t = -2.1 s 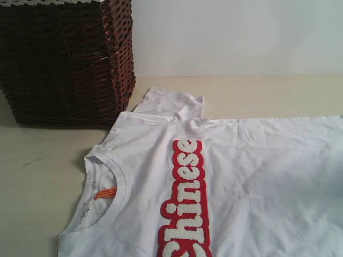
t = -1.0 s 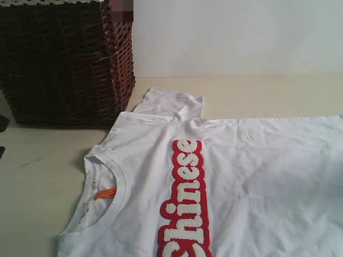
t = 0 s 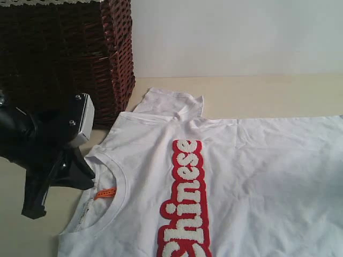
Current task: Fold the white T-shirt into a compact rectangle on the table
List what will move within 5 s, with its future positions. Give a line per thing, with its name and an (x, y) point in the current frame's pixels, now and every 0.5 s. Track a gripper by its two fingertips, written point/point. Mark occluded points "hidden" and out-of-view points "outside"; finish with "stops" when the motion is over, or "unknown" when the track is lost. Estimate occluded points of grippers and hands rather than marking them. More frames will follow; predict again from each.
robot's left gripper: (94, 180)/(92, 188) (105, 181)/(91, 235) (117, 166)/(104, 216) (115, 172)/(97, 218) (113, 180)/(94, 225) (112, 178)/(95, 222) (101, 203)/(100, 205) (103, 206)/(102, 208) stops

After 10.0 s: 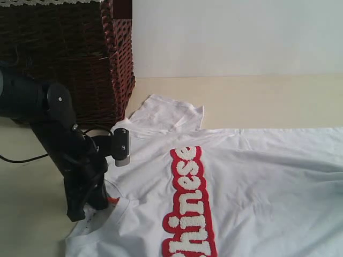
white T-shirt with red lettering: (213, 193) (212, 188) (200, 168) (174, 119) (152, 106) (147, 130) (151, 191) (158, 230) (163, 239) (168, 242) (171, 230)
robot's left gripper: (106, 208)/(106, 209) (110, 171)/(110, 172) (77, 119)/(78, 121) (1, 31)/(2, 33) outside outside outside outside outside outside outside

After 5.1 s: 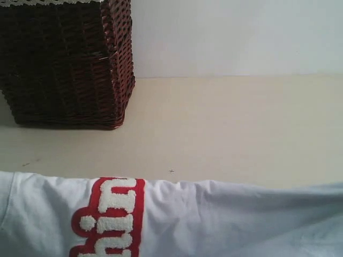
white T-shirt with red lettering: (171, 228) (177, 221) (177, 207) (177, 204) (176, 204) (176, 203) (182, 202) stops
robot's left gripper: outside (26, 171)/(27, 172) (11, 150)/(12, 151) (22, 136)/(30, 140) (36, 140)/(36, 140) (69, 194)/(69, 194) (60, 199)/(60, 199) (48, 55)/(48, 55) outside outside outside
robot's right gripper: outside outside outside outside (342, 178)/outside (330, 200)/(330, 200) (338, 192)/(338, 192) outside outside outside outside

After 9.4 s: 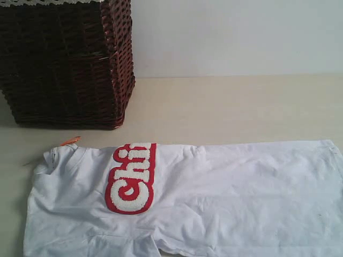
robot's left gripper: outside outside outside outside outside (47, 237)/(47, 237) outside outside outside outside outside

